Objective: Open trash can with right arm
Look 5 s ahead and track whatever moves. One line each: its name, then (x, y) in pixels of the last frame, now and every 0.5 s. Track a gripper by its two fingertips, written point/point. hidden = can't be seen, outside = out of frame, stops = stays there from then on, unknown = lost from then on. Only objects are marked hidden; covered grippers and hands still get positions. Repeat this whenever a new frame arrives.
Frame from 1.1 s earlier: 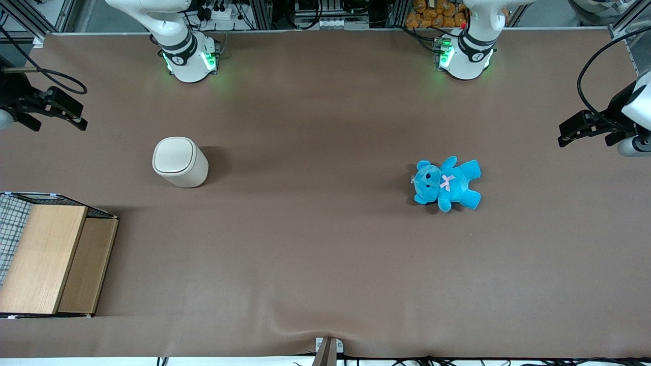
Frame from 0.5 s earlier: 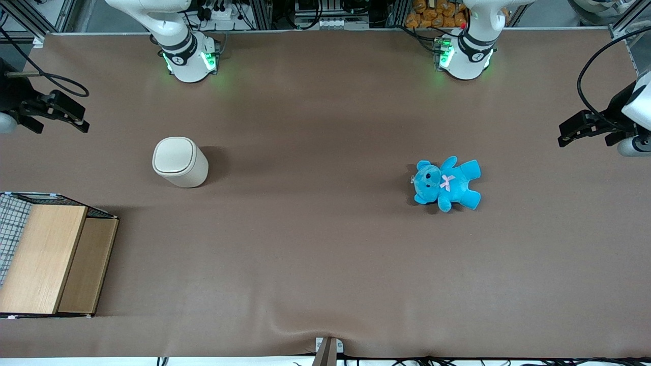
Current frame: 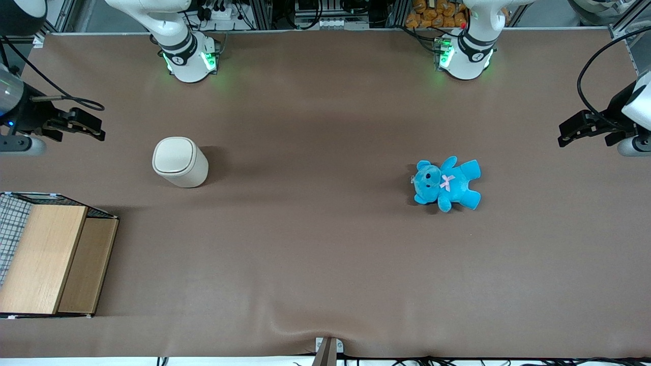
left gripper: (103, 139)/(105, 134) (120, 144)/(121, 138) (136, 147)/(136, 142) (146, 149)/(146, 144) (152, 150)/(152, 146) (154, 151)/(154, 147) (156, 153)/(156, 148) (159, 156)/(159, 152) (161, 154)/(161, 150) (161, 148)/(161, 144) (151, 141)/(151, 136)

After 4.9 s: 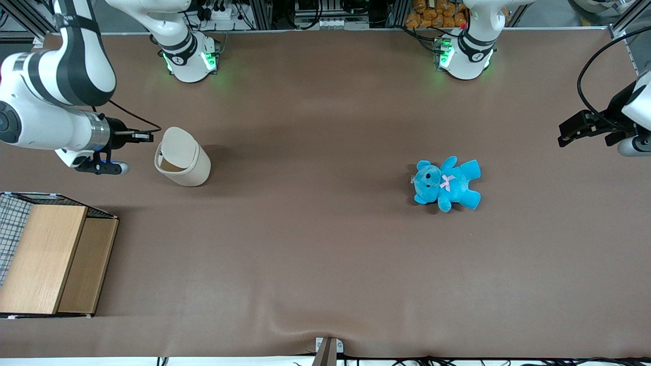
left gripper: (154, 141)/(154, 136) (138, 139)/(139, 133) (121, 135)/(122, 129) (98, 131)/(100, 125) (76, 127)/(79, 121) (70, 127)/(73, 121) stops

